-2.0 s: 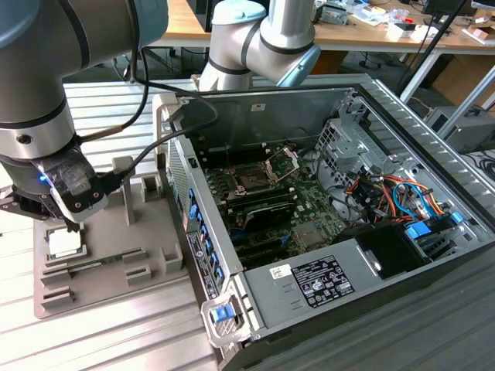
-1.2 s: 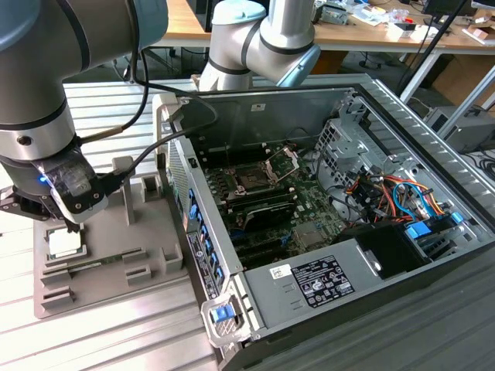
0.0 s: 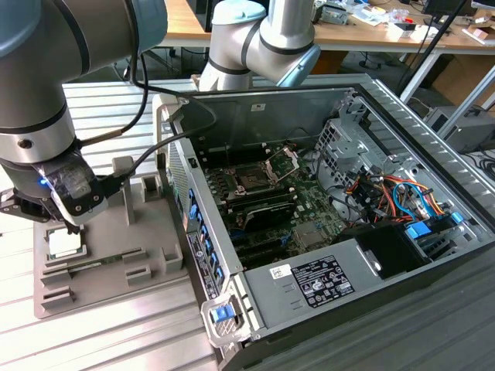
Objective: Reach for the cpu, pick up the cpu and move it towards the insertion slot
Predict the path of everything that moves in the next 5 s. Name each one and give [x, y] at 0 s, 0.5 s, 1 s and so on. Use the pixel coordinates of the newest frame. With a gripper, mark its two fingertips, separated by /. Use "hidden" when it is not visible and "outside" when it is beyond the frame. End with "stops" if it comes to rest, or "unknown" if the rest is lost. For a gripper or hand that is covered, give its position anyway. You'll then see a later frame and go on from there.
gripper: [72, 225]/[72, 225] [72, 225]/[72, 225] [72, 226]/[71, 226] [72, 226]/[71, 227] [71, 227]/[71, 227] [71, 228]/[70, 228] [69, 229]/[69, 229] [68, 230]/[68, 230] stops

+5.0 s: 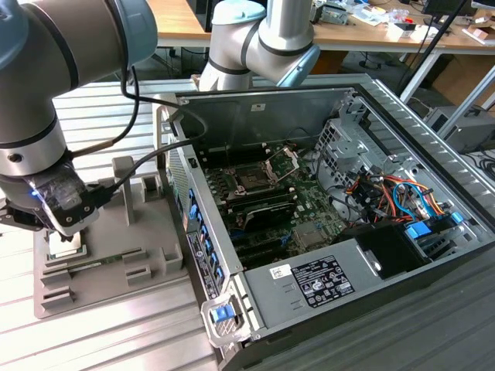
gripper: [65, 232]/[65, 232] [64, 233]/[64, 233] [63, 234]/[63, 234] [62, 235]/[62, 235] [62, 236]/[61, 237] [61, 237]/[60, 238] stops

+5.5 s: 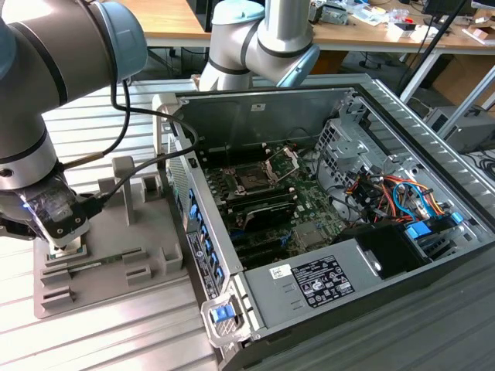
gripper: [59, 241]/[58, 241] [59, 241]/[58, 241] [60, 240]/[57, 241] [71, 238]/[45, 243] [74, 236]/[41, 243] stops

